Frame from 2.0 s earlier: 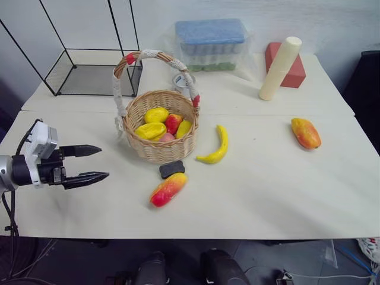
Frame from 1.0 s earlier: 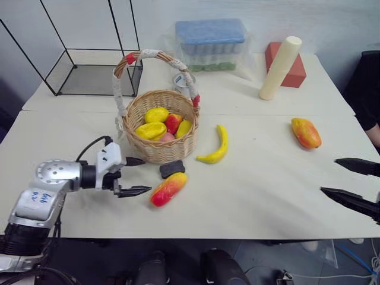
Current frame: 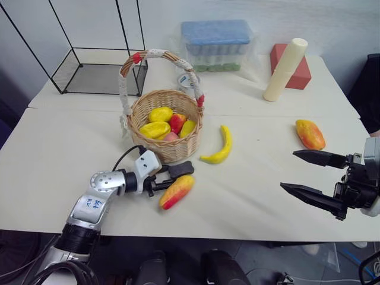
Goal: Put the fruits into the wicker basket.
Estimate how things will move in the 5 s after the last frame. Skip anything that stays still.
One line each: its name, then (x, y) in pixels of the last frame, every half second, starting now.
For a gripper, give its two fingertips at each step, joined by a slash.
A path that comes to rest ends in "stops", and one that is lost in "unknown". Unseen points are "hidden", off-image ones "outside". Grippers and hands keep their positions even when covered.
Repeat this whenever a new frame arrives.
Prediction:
black eraser: (181, 169) (163, 168) (89, 163) (85, 166) (86, 165) (87, 165) (90, 163) (92, 163) (87, 165) (90, 162) (86, 164)
red-yellow mango: (177, 192) (173, 190) (172, 191) (170, 191) (171, 191) (172, 190) (175, 186) (120, 133) (152, 100) (156, 113) (153, 116)
wicker basket: (164, 119) (162, 118) (153, 115) (150, 116) (151, 115) (153, 115) (156, 115) (159, 114) (153, 114) (156, 113) (152, 113)
left gripper: (170, 166)/(177, 180) (157, 169)/(161, 174) (84, 169)/(92, 172) (78, 173)/(99, 180) (132, 178)/(145, 195) (167, 182)/(176, 203) (164, 181)/(170, 194) (114, 136)/(121, 146) (144, 104)/(152, 113) (138, 104)/(144, 126) (149, 117)/(148, 150)
right gripper: (292, 153)/(280, 184) (281, 150)/(270, 183) (253, 150)/(248, 186) (250, 152)/(246, 186) (254, 158)/(249, 193) (258, 161)/(252, 196) (259, 160)/(251, 195) (255, 153)/(247, 189) (253, 148)/(243, 182) (267, 145)/(251, 170) (243, 133)/(224, 141)

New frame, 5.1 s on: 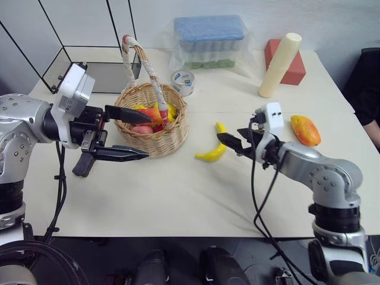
black eraser: (84, 164) (84, 164) (82, 166) (72, 170) (74, 169) (77, 167) stops
red-yellow mango: (152, 116) (151, 116) (148, 117) (139, 118) (141, 118) stops
yellow banana: (217, 146) (218, 146) (212, 130) (175, 74) (142, 90) (147, 106) stops
orange mango: (305, 131) (305, 130) (302, 129) (294, 125) (297, 125) (300, 126) (299, 127) (299, 127) (290, 119) (245, 100) (153, 90)
wicker basket: (151, 113) (150, 113) (147, 113) (137, 115) (140, 114) (143, 113) stops
left gripper: (152, 120)/(150, 155) (148, 114)/(149, 147) (131, 102)/(137, 134) (112, 99)/(122, 127) (116, 97)/(126, 126) (142, 97)/(147, 129) (170, 100)/(170, 138) (177, 101)/(176, 139) (164, 97)/(167, 134) (132, 95)/(141, 125) (97, 92)/(112, 119)
right gripper: (237, 130)/(217, 135) (225, 144)/(209, 149) (218, 126)/(211, 132) (183, 71)/(177, 78) (163, 71)/(153, 82) (235, 84)/(212, 99) (314, 123)/(286, 132) (317, 129)/(293, 137) (299, 118)/(278, 127) (257, 102)/(239, 113) (169, 86)/(156, 101)

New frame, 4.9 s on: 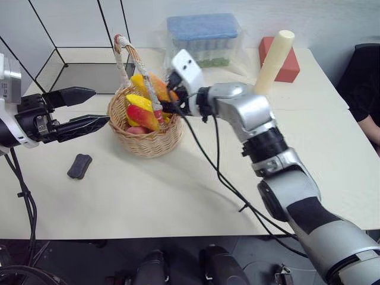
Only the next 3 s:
black eraser: (80, 166) (75, 169) (76, 168) (78, 167) (81, 165) (84, 164) (88, 163)
red-yellow mango: (144, 118) (140, 119) (149, 119) (162, 118) (176, 117) (236, 125) (281, 141)
yellow banana: (148, 107) (144, 108) (152, 108) (165, 108) (177, 107) (239, 115) (288, 132)
orange mango: (154, 88) (148, 99) (155, 98) (167, 96) (178, 94) (244, 104) (296, 124)
wicker basket: (145, 113) (141, 113) (149, 112) (162, 109) (174, 107) (239, 115) (290, 133)
left gripper: (96, 93)/(110, 118) (102, 91)/(117, 120) (114, 92)/(126, 121) (127, 93)/(136, 123) (140, 94)/(147, 126) (163, 99)/(164, 132) (179, 103)/(175, 135)
right gripper: (167, 91)/(156, 105) (176, 65)/(159, 85) (187, 78)/(172, 95) (191, 91)/(179, 102) (196, 104)/(186, 110) (281, 122)/(266, 131) (358, 149)/(336, 162)

